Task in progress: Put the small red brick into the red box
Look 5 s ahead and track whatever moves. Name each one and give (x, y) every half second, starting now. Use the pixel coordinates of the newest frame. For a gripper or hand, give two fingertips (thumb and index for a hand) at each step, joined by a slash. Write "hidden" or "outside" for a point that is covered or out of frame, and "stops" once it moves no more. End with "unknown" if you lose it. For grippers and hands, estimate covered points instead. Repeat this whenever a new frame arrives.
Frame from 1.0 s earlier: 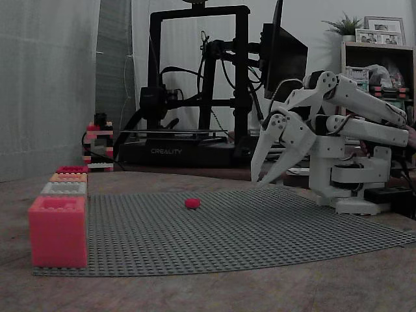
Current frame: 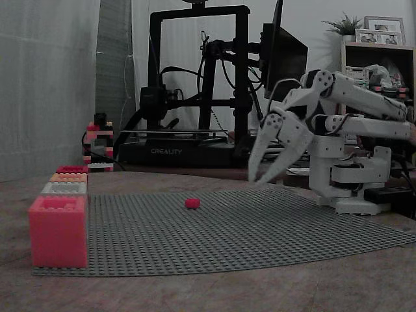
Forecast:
small red brick: (192, 203) (192, 203) (192, 203) (192, 203) (192, 203) (179, 191) (121, 144) (83, 139) (80, 151) (79, 153) hidden
human hand on the left: outside outside (348, 131)/(344, 139) (347, 131)/(343, 139) (346, 132)/(342, 139) (343, 128)/(339, 135) (337, 114)/(333, 121) outside outside outside outside
human hand on the right: (410, 123)/(408, 131) (399, 111)/(395, 116) (388, 98)/(383, 101) (385, 97)/(380, 100) (384, 96)/(378, 99) (382, 96)/(376, 99) (377, 94)/(370, 98) (370, 98)/(363, 102) (368, 98)/(361, 103) (369, 98)/(362, 103) (376, 95)/(369, 100)
gripper: (254, 184)/(252, 183) (228, 179)/(220, 175) (207, 193)/(197, 189) (198, 202)/(186, 198) (198, 209)/(185, 205) (192, 206)/(185, 204) (122, 153)/(116, 149) (79, 150)/(75, 144) (77, 160)/(73, 154) (75, 162)/(69, 153) (79, 158)/(74, 152)

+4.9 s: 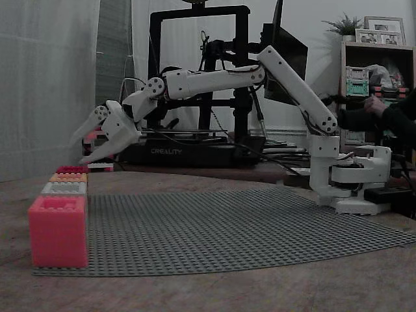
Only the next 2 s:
human hand on the right: (372, 96)/(365, 101) (393, 97)/(386, 102) (407, 116)/(400, 121) (411, 125)/(408, 130) (410, 123)/(406, 129)
gripper: (77, 164)/(70, 154) (129, 126)/(129, 126) (247, 190)/(247, 190) (258, 187)/(258, 187) (257, 185)/(257, 185)

